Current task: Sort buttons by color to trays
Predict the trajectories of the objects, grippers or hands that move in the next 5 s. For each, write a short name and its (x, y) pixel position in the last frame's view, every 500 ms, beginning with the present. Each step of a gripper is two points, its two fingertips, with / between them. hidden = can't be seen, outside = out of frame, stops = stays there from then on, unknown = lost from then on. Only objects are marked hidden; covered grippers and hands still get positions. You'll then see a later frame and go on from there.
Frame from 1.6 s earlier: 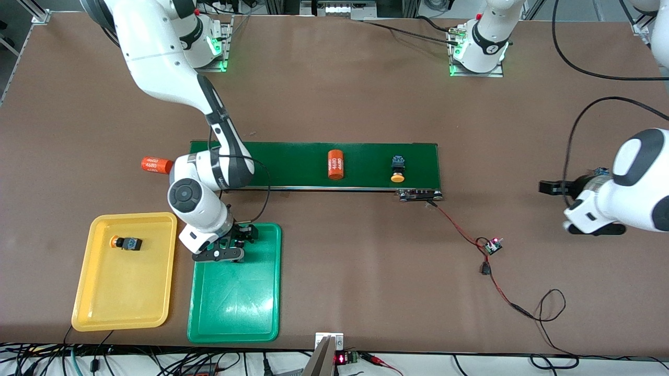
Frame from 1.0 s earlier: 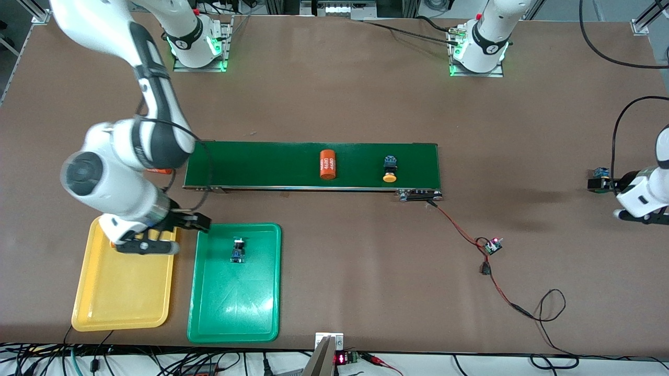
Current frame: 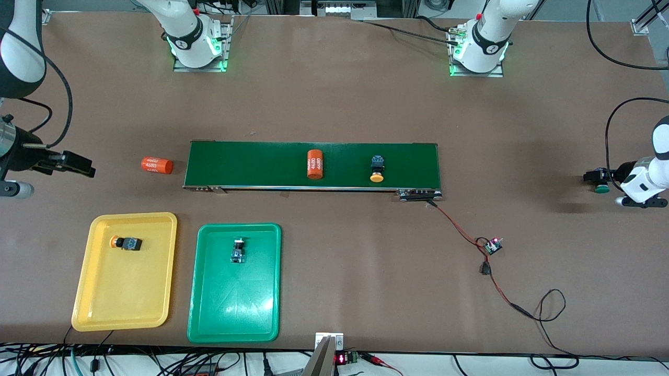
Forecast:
orange cylinder: (315, 164) (309, 164) (303, 164) (297, 164) (291, 164) (285, 164) (278, 164) (271, 164) (264, 164) (257, 164) (250, 163)
yellow push button: (376, 169) (370, 169) (364, 169) (358, 169) (352, 169) (346, 169) (339, 168) (332, 168) (325, 168) (318, 168) (311, 168)
green push button: (600, 181) (599, 181) (600, 183) (594, 187) (582, 190) (550, 190) (518, 183) (465, 171) (421, 164) (405, 163) (399, 163)
robot's left gripper: (585, 178)/(611, 179) (593, 183)/(608, 185) (595, 185)/(604, 187) (596, 193)/(606, 196) (574, 193)/(585, 196) (542, 192)/(553, 195) (522, 188)/(532, 190) (445, 178)/(456, 181) (412, 166)/(422, 169) (400, 164)/(411, 167) (410, 173)/(440, 180)
robot's right gripper: (53, 170)/(91, 173) (67, 163)/(108, 161) (67, 156)/(107, 154) (66, 156)/(107, 154) (66, 156)/(107, 155) (64, 157)/(105, 155) (65, 157)/(106, 156) (76, 164)/(115, 162) (109, 169)/(146, 165) (200, 171)/(235, 165) (252, 180)/(282, 175)

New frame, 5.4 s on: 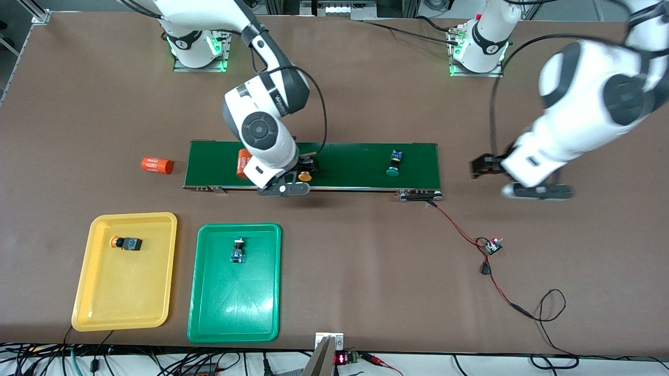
orange cylinder: (245, 163) (237, 163) (230, 163) (223, 163) (217, 163) (210, 163) (204, 163) (197, 162) (190, 162) (184, 166) (179, 171)
yellow push button: (305, 168) (299, 168) (292, 169) (287, 169) (284, 170) (270, 183) (220, 210) (177, 222) (152, 234) (151, 242) (154, 249)
green push button: (395, 163) (387, 163) (380, 163) (373, 163) (366, 163) (359, 163) (353, 163) (347, 163) (340, 162) (333, 162) (327, 162)
robot's left gripper: (475, 175)/(509, 177) (549, 152)/(591, 151) (567, 145)/(608, 146) (559, 142)/(601, 144) (553, 141)/(595, 144) (549, 139)/(591, 142) stops
robot's right gripper: (278, 172)/(308, 171) (281, 167)/(310, 167) (282, 165)/(310, 165) (275, 169)/(300, 170) (279, 169)/(292, 170) (276, 180)/(289, 180) (218, 210)/(231, 208) (174, 233)/(186, 228) (145, 247)/(158, 240) (151, 259)/(162, 251) (145, 262)/(164, 247)

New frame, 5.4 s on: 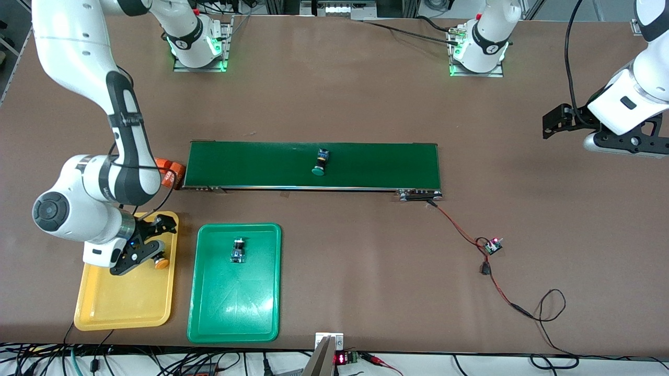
green push button: (321, 162) (314, 162) (307, 162) hidden hidden hidden hidden (268, 180) (228, 209) (211, 236) (213, 249)
robot's right gripper: (145, 248)/(172, 231) (178, 220)/(208, 209) (249, 184)/(280, 182) (271, 162)/(300, 164) (275, 163)/(303, 166) (283, 162)/(300, 164) (286, 162)/(295, 163) (261, 179)/(271, 180) (222, 209)/(232, 209) (196, 248)/(206, 246) (206, 262)/(216, 260)

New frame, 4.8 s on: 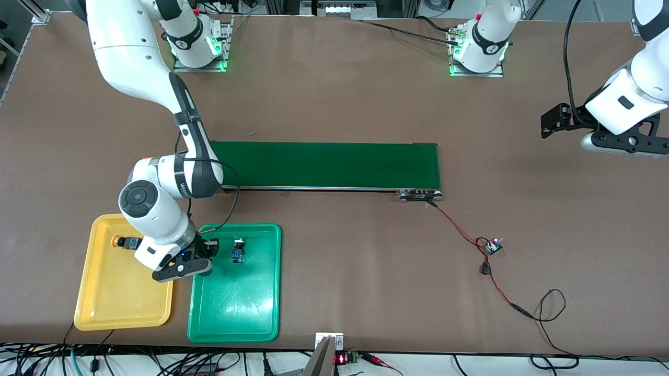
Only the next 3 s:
green push button: (207, 250) (221, 248) stops
robot's right gripper: (197, 262)/(208, 260) (213, 258)/(222, 256) (204, 238)/(229, 234) (133, 213)/(169, 212) (33, 163)/(73, 166) (32, 151)/(75, 153) (37, 131)/(79, 133)

